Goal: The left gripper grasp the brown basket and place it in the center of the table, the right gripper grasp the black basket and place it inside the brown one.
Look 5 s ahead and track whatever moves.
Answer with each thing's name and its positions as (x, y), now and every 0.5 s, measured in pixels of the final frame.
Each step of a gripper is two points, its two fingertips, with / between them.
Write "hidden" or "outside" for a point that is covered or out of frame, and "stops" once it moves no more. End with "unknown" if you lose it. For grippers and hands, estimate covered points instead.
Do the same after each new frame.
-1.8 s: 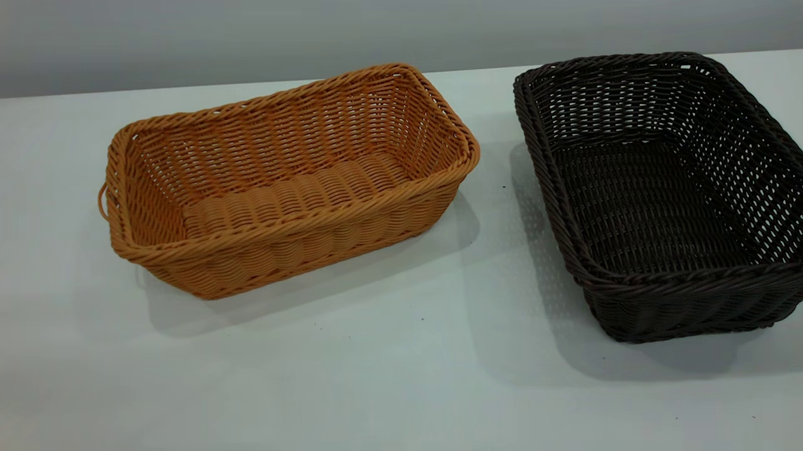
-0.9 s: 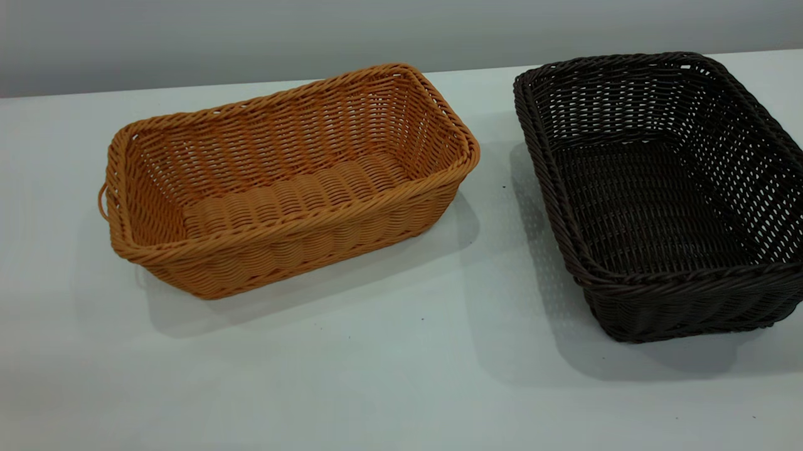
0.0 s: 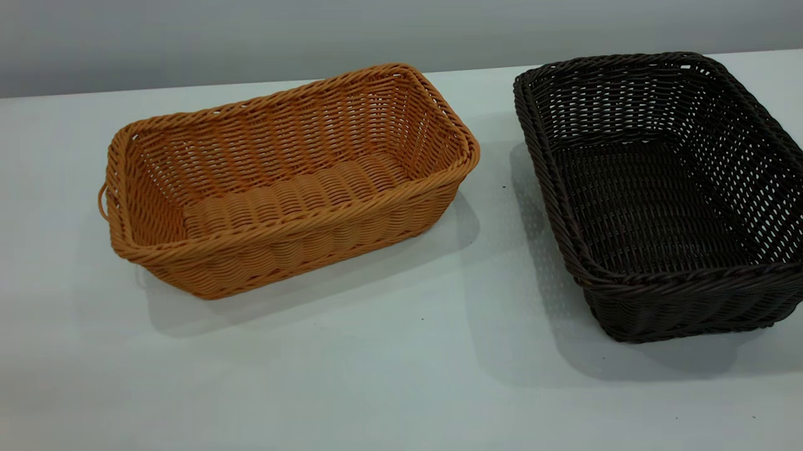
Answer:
robot's left gripper: outside outside outside outside outside (125, 100)/(147, 150) (218, 167)/(235, 219) (231, 131)/(250, 179) (243, 126)/(261, 173) (253, 121)/(272, 168) (254, 115)/(273, 163)
robot's right gripper: outside outside outside outside outside outside outside outside (765, 132)/(800, 206) (665, 226)/(696, 290) (686, 235)/(710, 294)

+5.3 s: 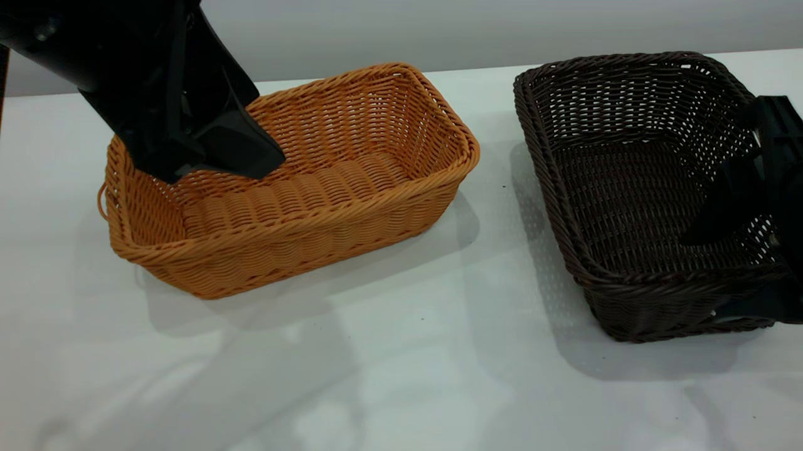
brown wicker basket: (292, 183) (292, 183) (292, 183) (292, 183) (292, 183) (292, 183) (292, 184) (293, 204) (300, 234) (369, 239) (403, 241)
black wicker basket: (669, 194) (669, 194) (674, 193) (677, 193) (678, 193) (678, 193) (677, 194) (699, 161) (732, 104) (687, 41) (680, 27)
robot's left gripper: (254, 117)/(272, 164) (252, 124)/(270, 172) (250, 129)/(268, 176) (254, 132)/(269, 173) (300, 196)/(312, 225) (331, 207)/(342, 234) (333, 248)/(336, 258) (326, 265)/(328, 274) (338, 320)/(339, 329) (388, 327)/(388, 338) (423, 327)/(424, 339)
robot's right gripper: (694, 251)/(717, 308) (704, 263)/(722, 316) (711, 307)/(728, 350) (716, 310)/(728, 339) (714, 312)/(727, 340) (712, 314)/(726, 343) (713, 312)/(727, 340) (721, 258)/(734, 286) (780, 209)/(795, 236) (740, 120)/(756, 145) (734, 101)/(751, 126)

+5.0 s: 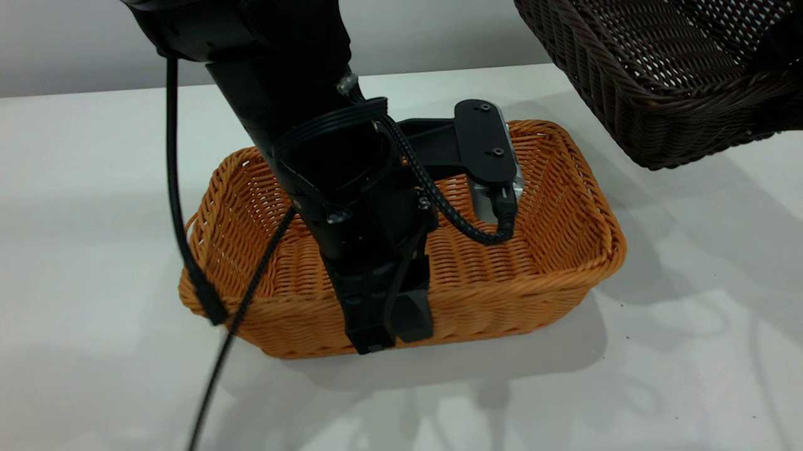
black wicker basket: (680, 28) (674, 21) (667, 15) (607, 38) (510, 81) (415, 123) (379, 160) (384, 183) (396, 194) (403, 204) (404, 205)
robot's left gripper: (423, 327)/(424, 339) (414, 331)/(415, 351) (420, 277)/(430, 333) (406, 92)/(429, 148) outside outside stops
robot's right gripper: (734, 102)/(750, 127) (732, 100)/(750, 125) (731, 99)/(749, 123) (698, 50)/(718, 73) (692, 34)/(719, 49) (584, 129)/(610, 140) (532, 154)/(556, 162) (537, 183)/(560, 189) (545, 186)/(567, 189) (528, 181)/(578, 188) (566, 95)/(619, 93)

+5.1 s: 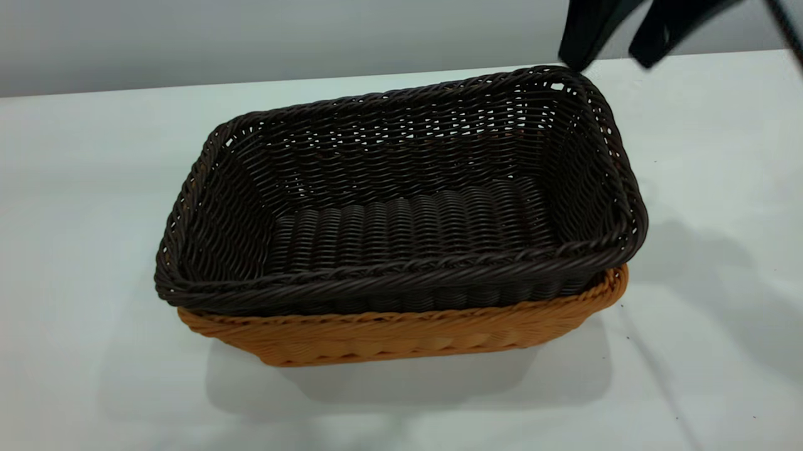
robot's right gripper: (573, 63)/(627, 62) outside outside stops

